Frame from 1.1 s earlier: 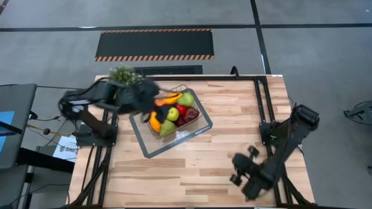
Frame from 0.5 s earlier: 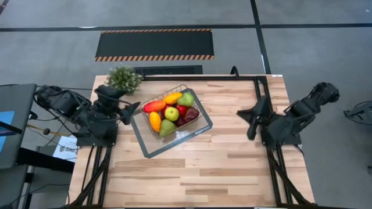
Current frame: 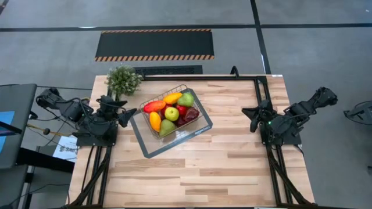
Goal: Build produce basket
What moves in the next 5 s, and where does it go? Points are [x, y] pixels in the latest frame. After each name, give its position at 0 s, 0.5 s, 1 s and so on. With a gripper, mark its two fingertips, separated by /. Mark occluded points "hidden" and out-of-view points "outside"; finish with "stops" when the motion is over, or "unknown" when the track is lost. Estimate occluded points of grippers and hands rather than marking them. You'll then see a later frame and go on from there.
robot's left gripper: [128, 101]/[137, 108] [129, 109]/[134, 114] [130, 116]/[133, 121] [134, 113]/[131, 127] [143, 130]/[138, 144] [144, 129]/[139, 145] [143, 133]/[136, 149] [140, 138]/[130, 154] [136, 142]/[125, 158] [139, 136]/[131, 153] [142, 135]/[136, 151]
robot's right gripper: [241, 110]/[242, 109] [243, 110]/[244, 109] [242, 114]/[243, 113] [242, 117]/[242, 116] [238, 120]/[239, 118] [241, 116]/[242, 114] [238, 129]/[238, 128] [244, 136]/[242, 136] [251, 131]/[250, 128] [244, 137]/[242, 135] [236, 134]/[235, 131]

